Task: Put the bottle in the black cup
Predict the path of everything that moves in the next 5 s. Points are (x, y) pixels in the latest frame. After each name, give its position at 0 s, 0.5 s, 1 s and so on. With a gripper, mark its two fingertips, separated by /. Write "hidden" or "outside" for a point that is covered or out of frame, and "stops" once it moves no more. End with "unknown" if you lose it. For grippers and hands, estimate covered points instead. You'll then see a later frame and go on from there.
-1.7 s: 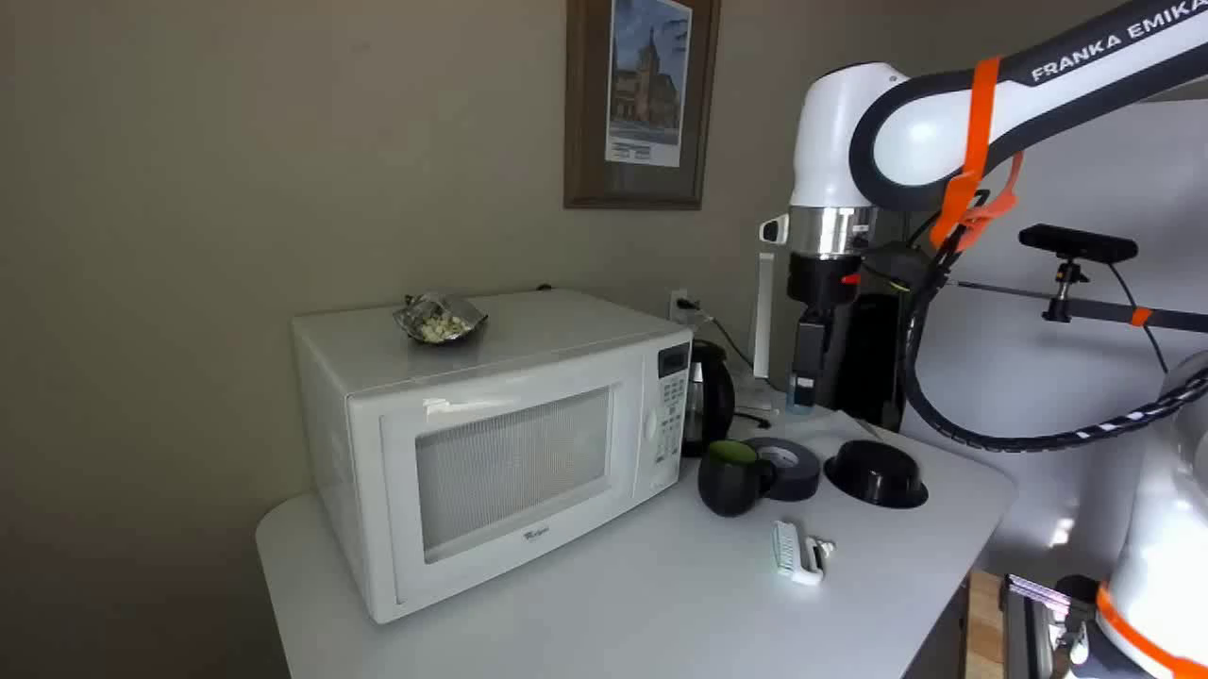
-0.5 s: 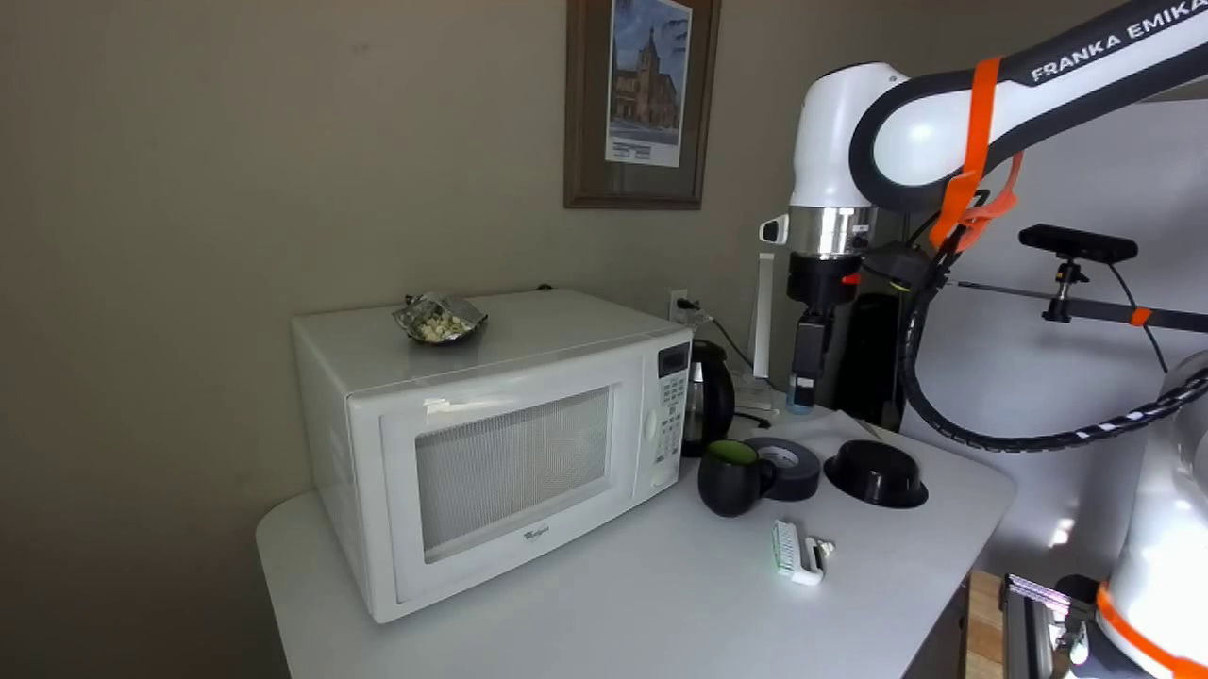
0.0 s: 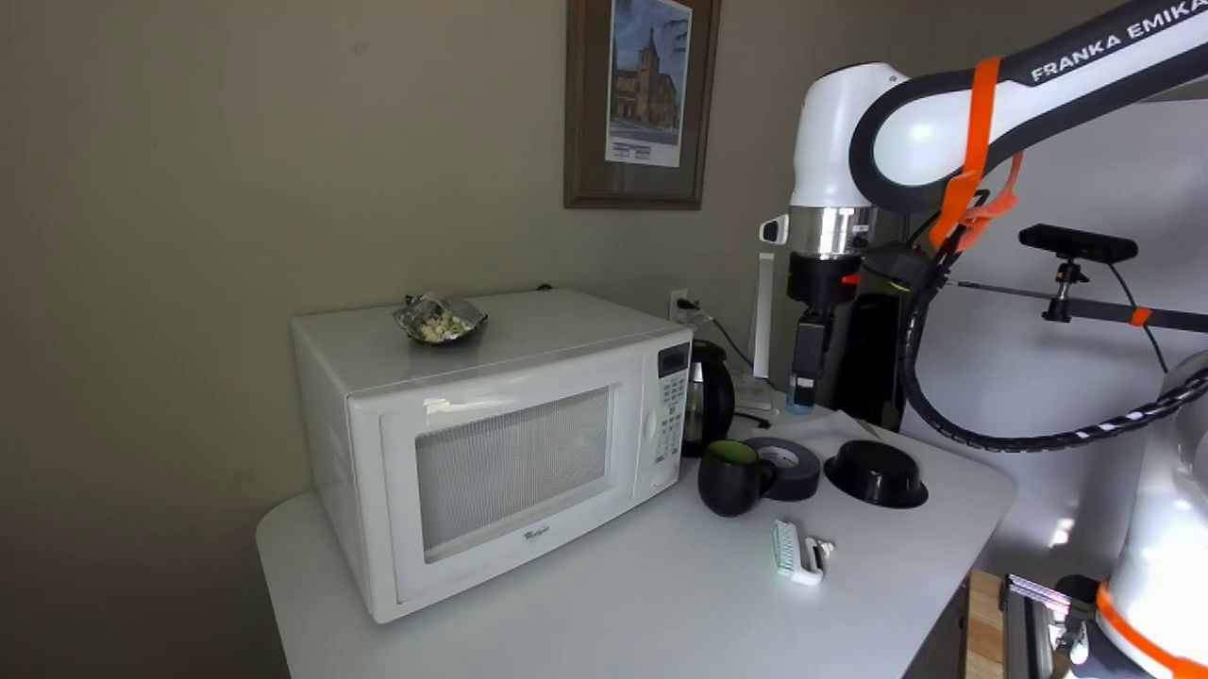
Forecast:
gripper: (813, 378)/(805, 405) (813, 378)/(805, 405) (808, 368)/(795, 392) (809, 296)/(777, 300) (845, 290)/(803, 287) (845, 290)/(802, 288) (848, 284)/(805, 281) (862, 286)/(820, 287) (863, 286)/(823, 289) (888, 301)/(860, 308) (881, 305)/(855, 311)

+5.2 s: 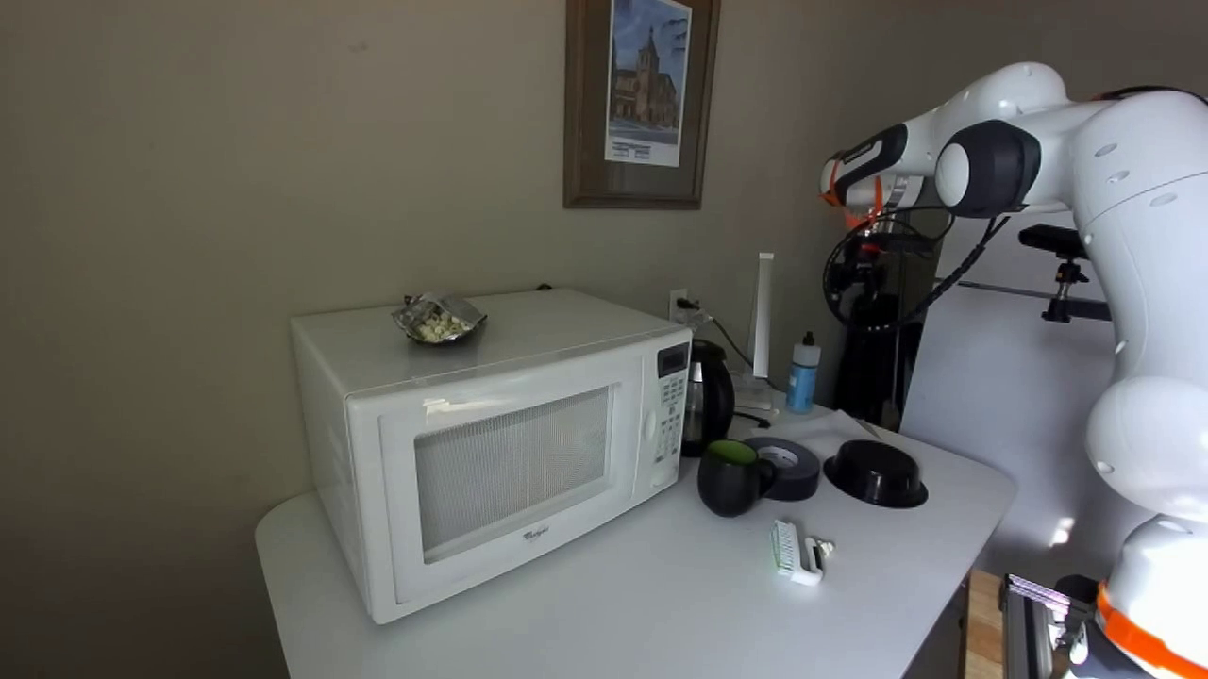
bottle with blue label: (802, 375) (802, 375) (802, 375) (802, 375) (802, 375) (802, 375) (802, 375) (802, 375) (803, 374) (814, 367) (838, 368)
gripper: (867, 310)/(838, 312) (847, 323)/(813, 319) (845, 319)/(811, 314) (829, 327)/(796, 322) (817, 335)/(787, 331) (820, 339)/(792, 335) (821, 344)/(796, 341) (821, 344)/(798, 343) (814, 343)/(803, 343) (824, 334)/(813, 335) (848, 330)/(839, 330)

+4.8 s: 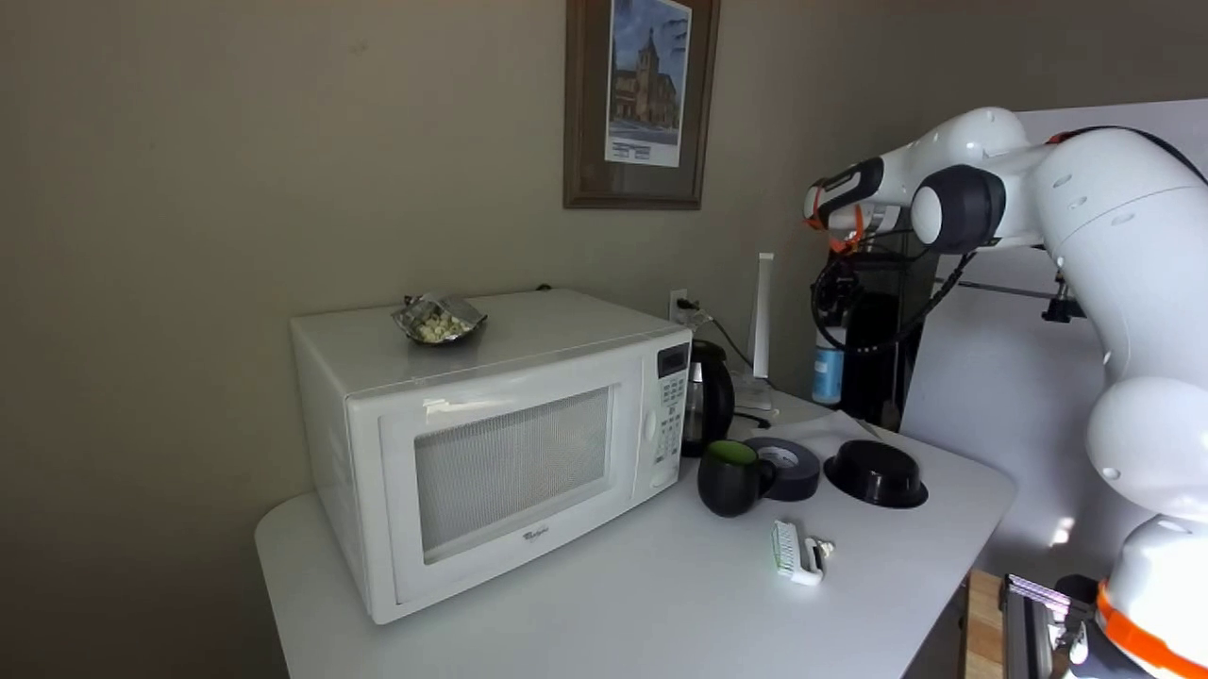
bottle with blue label: (829, 362) (852, 378) (858, 385) (862, 391) (849, 394) (815, 389) (793, 380) (781, 386) (769, 391) (757, 396) (749, 402)
gripper: (838, 325)/(828, 326) (859, 341)/(851, 342) (863, 343)/(858, 345) (861, 347)/(858, 351) (851, 350)/(849, 354) (817, 343)/(817, 348) (805, 330)/(806, 335) (783, 338)/(784, 342) (764, 337)/(765, 342) (762, 342)/(762, 346) (762, 351)/(762, 356)

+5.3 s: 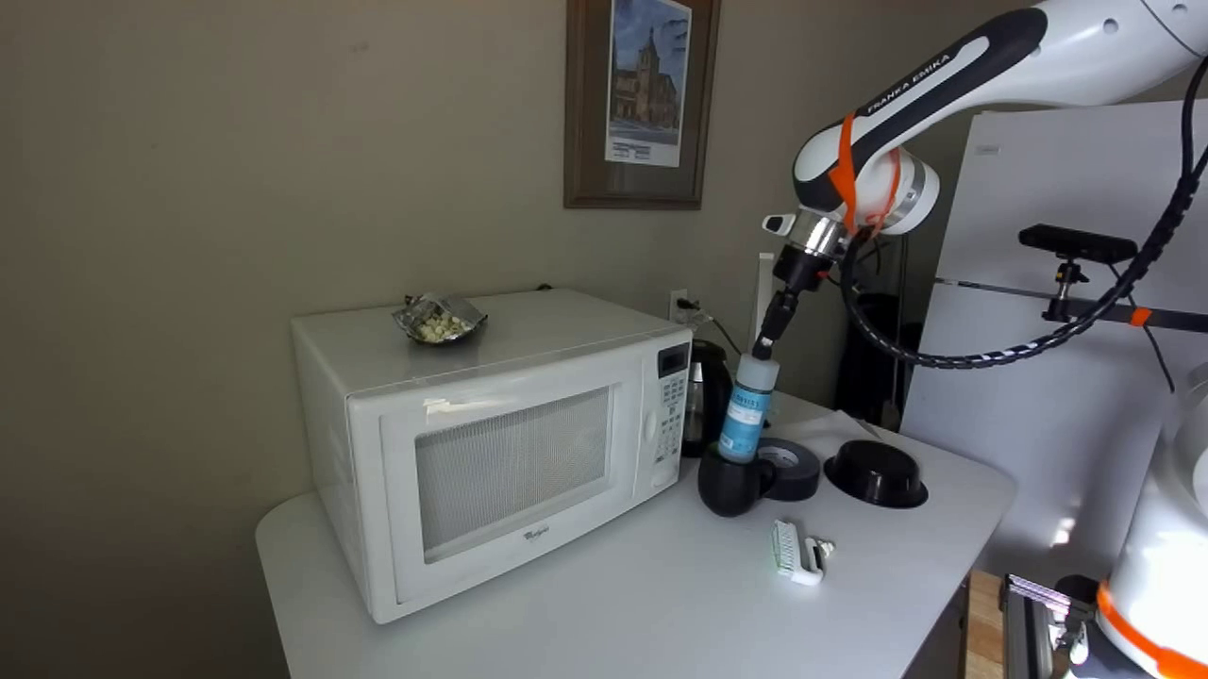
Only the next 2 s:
bottle with blue label: (748, 405) (743, 426) (738, 449) stops
gripper: (759, 354)/(759, 359) (753, 376)/(752, 382) (752, 392)/(752, 401) (755, 373)/(754, 392) (799, 373)/(796, 396)

